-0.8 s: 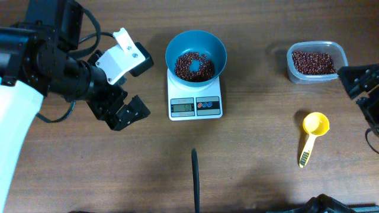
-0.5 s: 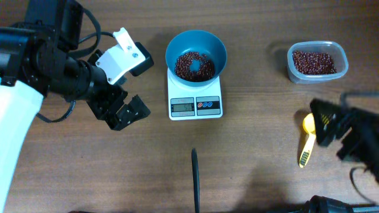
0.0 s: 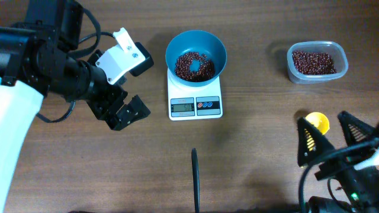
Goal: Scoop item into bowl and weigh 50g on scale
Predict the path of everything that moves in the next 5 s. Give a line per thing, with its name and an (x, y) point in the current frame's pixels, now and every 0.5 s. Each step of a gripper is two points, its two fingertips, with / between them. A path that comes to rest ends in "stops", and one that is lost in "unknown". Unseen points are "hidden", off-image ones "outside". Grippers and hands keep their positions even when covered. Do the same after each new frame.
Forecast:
robot's left gripper: (125, 82)/(148, 114) (125, 82)/(148, 114) (125, 82)/(148, 114) (125, 82)/(148, 114) (125, 82)/(148, 114) (125, 82)/(148, 114) (111, 62)/(141, 100) (71, 95)/(115, 104) (79, 113)/(120, 117) (76, 112)/(116, 114) (74, 113)/(114, 114)
robot's right gripper: (302, 117)/(340, 112) (273, 116)/(311, 101) (273, 109)/(311, 98) stops

